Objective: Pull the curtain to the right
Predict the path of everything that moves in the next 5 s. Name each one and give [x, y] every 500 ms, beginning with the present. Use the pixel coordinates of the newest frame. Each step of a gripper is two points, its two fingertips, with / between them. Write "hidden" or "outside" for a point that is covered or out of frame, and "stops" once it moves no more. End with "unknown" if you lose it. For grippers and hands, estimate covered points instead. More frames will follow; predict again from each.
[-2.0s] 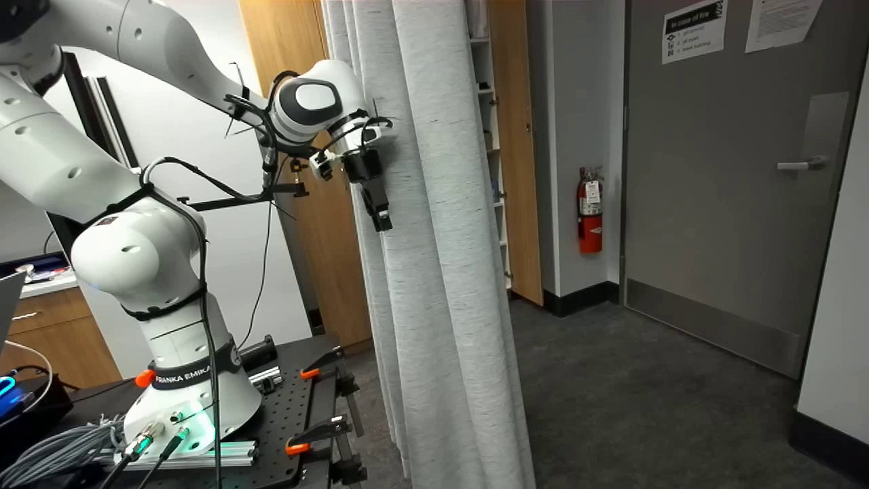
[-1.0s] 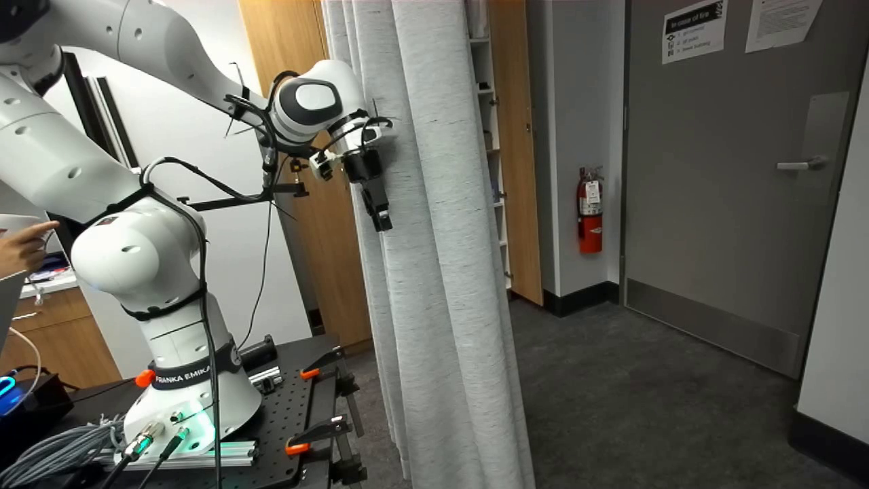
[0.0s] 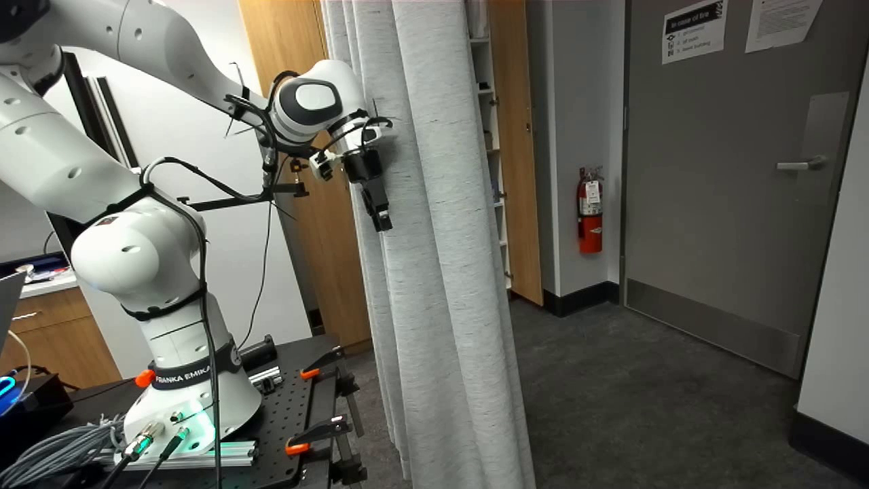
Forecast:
gripper: [388, 228]/[382, 230] [392, 227]/[386, 228] [411, 221]/[407, 217] [431, 208]/[423, 201] [441, 172]/[426, 168] [441, 148]/[424, 149] [441, 129]/[423, 133] [442, 124]/[423, 129] [442, 126]/[424, 131] [443, 130]/[427, 134] [441, 137]/[437, 138]

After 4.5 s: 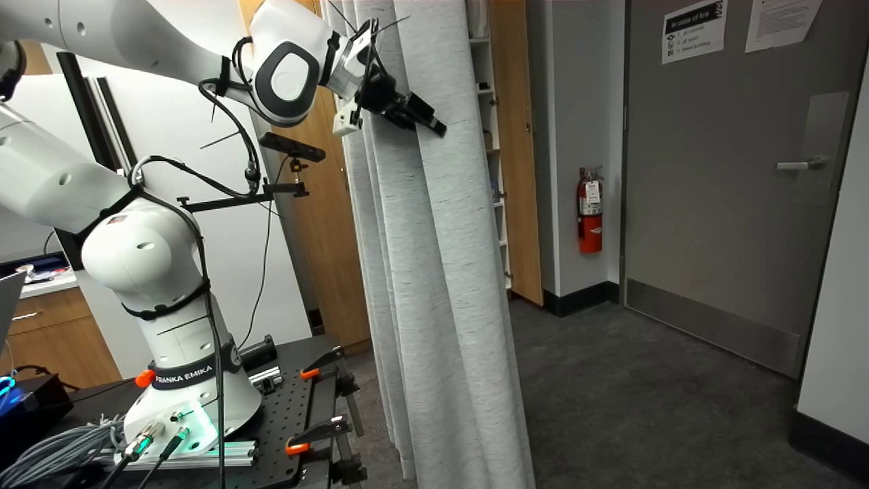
light grey curtain: [434, 242] [436, 242] [437, 242] [440, 242] [446, 242] [454, 244] [450, 244] [428, 243] [406, 242] stops
gripper: [443, 131]/[428, 134] [441, 138]/[437, 139] [445, 148]/[445, 148] [462, 144]/[461, 144] [474, 130]/[474, 130] [484, 96]/[484, 97] [478, 35]/[479, 37] outside outside outside outside

